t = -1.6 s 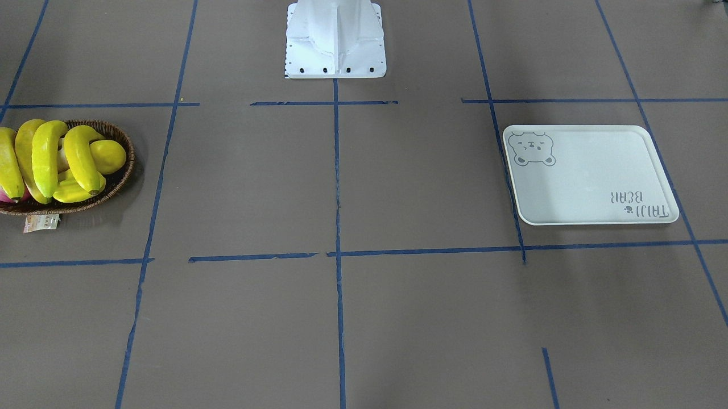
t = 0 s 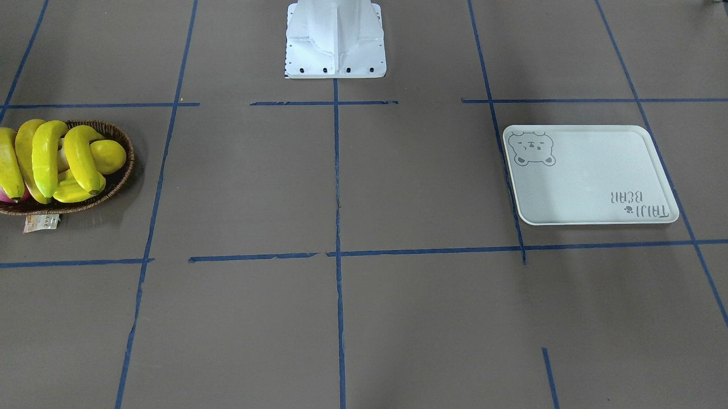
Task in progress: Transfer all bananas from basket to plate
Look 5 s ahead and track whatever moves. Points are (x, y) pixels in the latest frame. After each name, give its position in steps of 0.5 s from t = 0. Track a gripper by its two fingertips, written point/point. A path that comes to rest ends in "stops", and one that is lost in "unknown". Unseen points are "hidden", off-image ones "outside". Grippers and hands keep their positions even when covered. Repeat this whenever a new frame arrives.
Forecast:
robot's right gripper: outside outside outside outside outside outside (7, 137)/outside (5, 134)/outside (16, 134)/outside stops

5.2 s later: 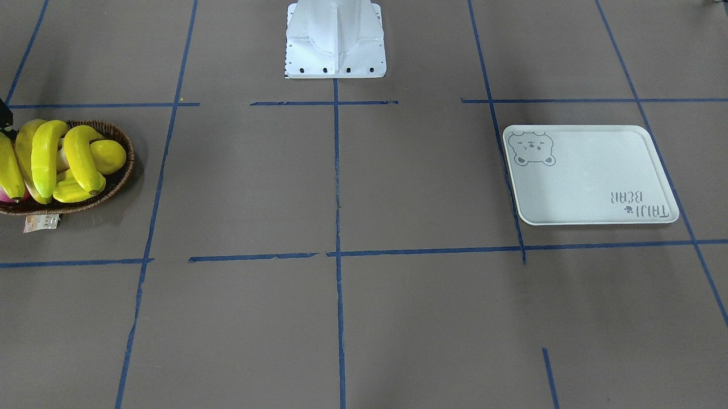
yellow banana: (8, 164) (5, 152) (2, 140) hidden hidden hidden (136, 134) (218, 119) (299, 104) (325, 95) (337, 87)
robot's left gripper: outside outside outside outside outside outside (697, 157)/(661, 145) (563, 164)/(531, 153) (446, 139)/(421, 126) (373, 102)/(348, 84) (341, 94)/(317, 76)
robot's right gripper: (15, 137)/outside (11, 140)/outside outside outside outside (8, 106)/outside (177, 101)/(157, 107) (282, 89)/(264, 95) (321, 73)/(304, 80) (328, 68)/(311, 76) (343, 53)/(326, 63)

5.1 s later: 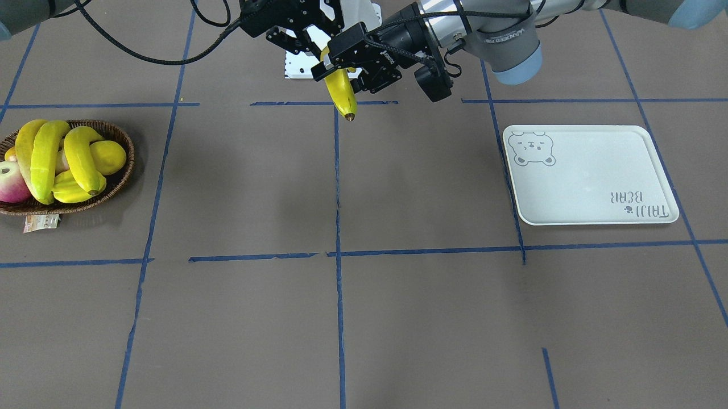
yellow banana: (339, 85) (339, 83) (340, 81) (411, 103) (506, 133) (573, 150) (607, 153) (635, 157) (639, 168) (635, 175) (634, 177)
robot's left gripper: (339, 93)/(315, 75) (330, 92)/(318, 84) (331, 94)/(321, 87) (373, 131)/(364, 128) (489, 163)/(479, 162) (585, 164)/(575, 165) (622, 167)/(612, 170) (637, 173)/(626, 176) (639, 184)/(628, 187) (651, 183)/(627, 189) (666, 179)/(636, 186)
robot's right gripper: (344, 52)/(327, 61) (344, 49)/(327, 59) (351, 33)/(313, 55) (328, 21)/(287, 46) (266, 61)/(225, 77) (223, 89)/(182, 97) (216, 93)/(175, 101) (217, 92)/(176, 100) (218, 90)/(177, 98) (216, 91)/(175, 99) (189, 92)/(146, 100)

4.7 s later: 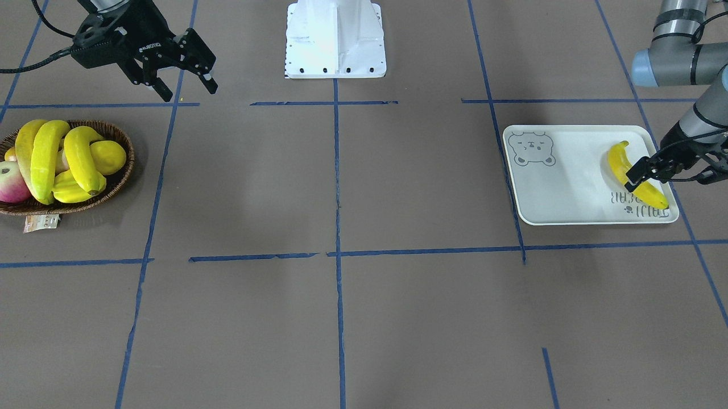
yellow banana: (82, 157) (82, 157) (82, 157) (82, 157) (81, 158) (81, 159) (81, 158) (81, 158) (83, 158) (80, 151) (112, 152)
robot's left gripper: (657, 182)/(629, 189) (669, 177)/(640, 183) (669, 170)/(640, 175) (669, 169)/(640, 174) (669, 169)/(640, 174) (669, 169)/(640, 174) (670, 169)/(640, 174) (669, 169)/(640, 174) (669, 169)/(640, 175) (669, 169)/(640, 174) (659, 176)/(629, 180)
robot's right gripper: (213, 92)/(171, 99) (168, 94)/(124, 102) (109, 112)/(67, 122) (100, 127)/(61, 137) (96, 132)/(56, 140) (101, 135)/(64, 142) (101, 135)/(67, 142) (100, 136)/(68, 142) (97, 138)/(80, 142) (87, 131)/(70, 135) (115, 127)/(99, 134)

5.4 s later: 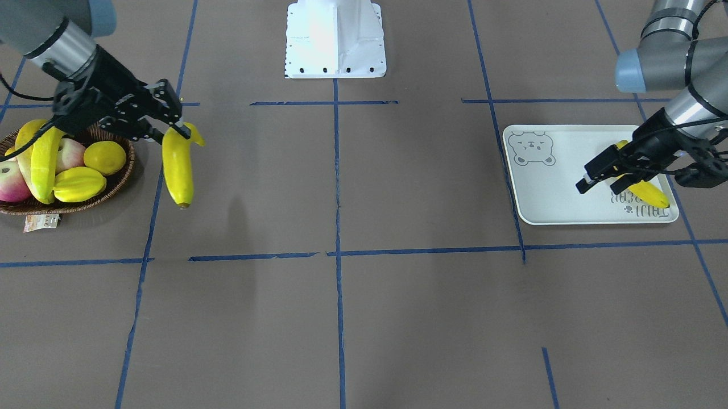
yellow banana: (179, 162) (261, 145) (322, 130) (334, 122) (336, 121) (338, 119) (355, 131) (392, 148) (472, 153) (552, 158) (601, 164)
robot's left gripper: (613, 191)/(581, 190) (507, 186)/(476, 182) (426, 156)/(398, 148) (366, 135)/(338, 123) (348, 127)/(321, 115) (336, 126)/(322, 119) (341, 130)/(327, 124) (396, 164)/(381, 164) (519, 178)/(504, 180) (592, 168)/(576, 171) (607, 174)/(592, 179)
robot's right gripper: (186, 137)/(169, 146) (291, 121)/(273, 131) (331, 104)/(313, 113) (341, 96)/(323, 106) (343, 92)/(326, 102) (343, 91)/(326, 101) (348, 79)/(315, 98) (339, 67)/(298, 89) (317, 80)/(276, 98) (306, 90)/(263, 106) (302, 93)/(260, 109)

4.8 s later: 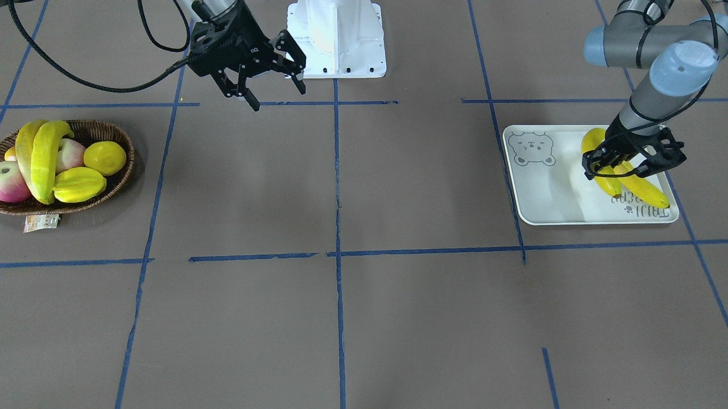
yellow banana: (601, 161) (602, 168) (604, 175) stops
robot's left gripper: (603, 171)/(588, 176) (613, 177)/(596, 182) (630, 176)/(596, 184) (614, 174)/(575, 183) (581, 168)/(543, 179) (567, 164)/(530, 174) (556, 161)/(519, 172) stops
robot's right gripper: (303, 93)/(260, 108) (302, 92)/(260, 108) (280, 93)/(237, 108) (186, 100)/(142, 112) (119, 111)/(73, 115) (90, 131)/(42, 132) (78, 142)/(29, 142) (72, 144)/(25, 143) (68, 145)/(29, 145) (62, 146)/(39, 146) (57, 143)/(38, 143)

